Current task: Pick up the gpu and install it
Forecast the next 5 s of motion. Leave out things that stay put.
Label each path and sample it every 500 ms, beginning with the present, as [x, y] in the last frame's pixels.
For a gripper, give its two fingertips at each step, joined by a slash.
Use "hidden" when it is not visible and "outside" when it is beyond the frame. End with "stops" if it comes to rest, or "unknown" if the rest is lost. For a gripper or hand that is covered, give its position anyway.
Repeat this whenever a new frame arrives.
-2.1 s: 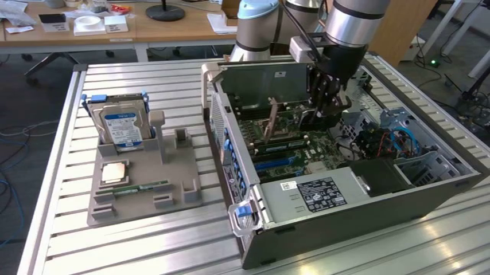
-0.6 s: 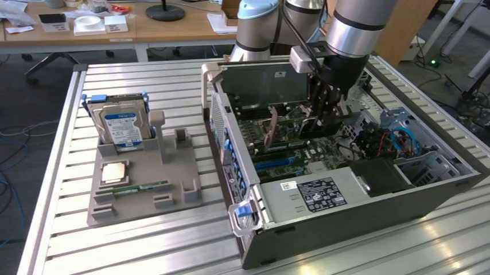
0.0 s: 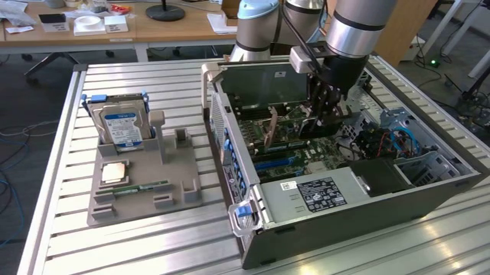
graphics card with metal bracket: [303, 128] [303, 128] [301, 129] [299, 131] [298, 131] [297, 131] stops

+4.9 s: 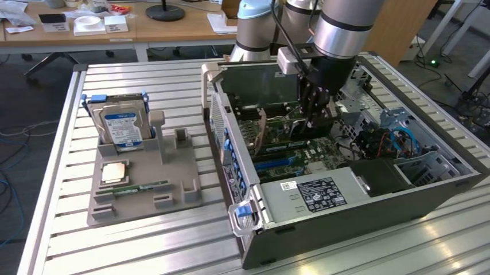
graphics card with metal bracket: [294, 131] [293, 133] [292, 135] [291, 137] [291, 139] [290, 140] [288, 141] [286, 143] stops
gripper: [303, 126]/[306, 132] [302, 127]/[306, 133] [301, 130]/[305, 135] [301, 132]/[303, 138] [300, 134]/[303, 140] [300, 134]/[303, 140] [296, 135]/[299, 141] [295, 137]/[298, 143] stops

